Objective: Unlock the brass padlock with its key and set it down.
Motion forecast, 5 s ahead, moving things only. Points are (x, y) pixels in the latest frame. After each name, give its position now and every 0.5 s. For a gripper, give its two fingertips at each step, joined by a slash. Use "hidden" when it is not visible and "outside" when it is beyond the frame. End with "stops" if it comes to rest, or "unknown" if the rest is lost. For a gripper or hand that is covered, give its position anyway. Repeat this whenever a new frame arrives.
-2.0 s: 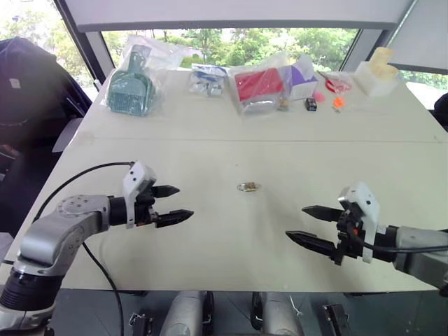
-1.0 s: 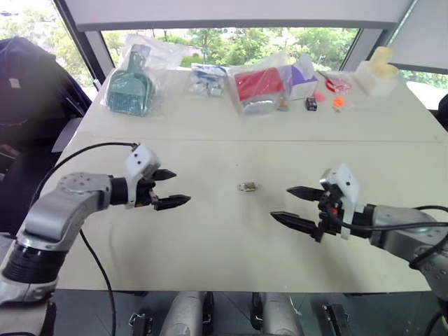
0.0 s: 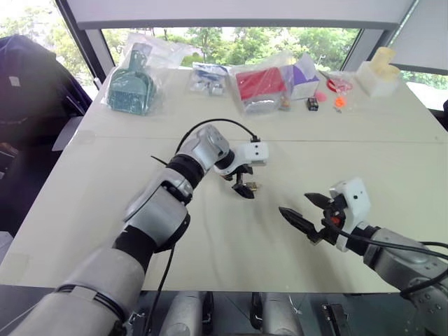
brass padlock: (248, 186) (249, 186) (254, 182) (261, 149) (262, 142) (262, 140) (263, 136) (262, 134) (261, 137) (260, 138) (258, 133)
small key with ring: (259, 186) (259, 187) (263, 183) (273, 147) (275, 139) (275, 138) (275, 134) (274, 134) (274, 136) (273, 136) (271, 131)
left gripper: (252, 174)/(254, 198) (251, 183)/(252, 191) (256, 177)/(256, 186) (263, 143)/(266, 155) (264, 136)/(267, 148) (264, 134)/(267, 147) (266, 130)/(268, 144) (265, 128)/(268, 141) (264, 130)/(267, 144) (263, 131)/(265, 144) (262, 125)/(261, 138)
right gripper: (304, 194)/(279, 207) (304, 192)/(278, 205) (296, 176)/(274, 183) (280, 145)/(272, 139) (278, 138)/(273, 127) (276, 137)/(271, 125) (273, 135)/(271, 129) (272, 134)/(270, 129) (271, 135)/(269, 128) (271, 134)/(270, 131) (269, 131)/(268, 127)

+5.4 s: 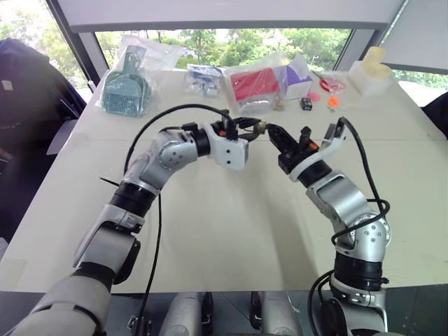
brass padlock: (256, 129) (258, 132) (264, 132) (265, 132) (262, 132) (267, 127) (268, 124) (265, 123) (261, 128) (264, 150) (266, 167)
small key with ring: (269, 127) (271, 131) (278, 133) (279, 133) (277, 133) (281, 128) (281, 126) (279, 126) (274, 132) (277, 153) (278, 170)
left gripper: (261, 121)/(259, 134) (263, 123)/(261, 136) (269, 124)/(266, 139) (270, 125)/(267, 140) (267, 126)/(265, 141) (243, 93)/(253, 126) (249, 95)/(259, 126) (253, 92)/(261, 123) (254, 93)/(256, 127) (227, 124)/(237, 148) (222, 161)/(231, 185)
right gripper: (268, 127)/(267, 124) (276, 134)/(273, 124) (268, 135)/(264, 131) (265, 134)/(261, 133) (262, 134)/(260, 134) (267, 130)/(263, 129) (267, 128)/(264, 126) (264, 127)/(260, 127) (260, 132)/(255, 133) (264, 154)/(261, 155) (262, 170)/(258, 167)

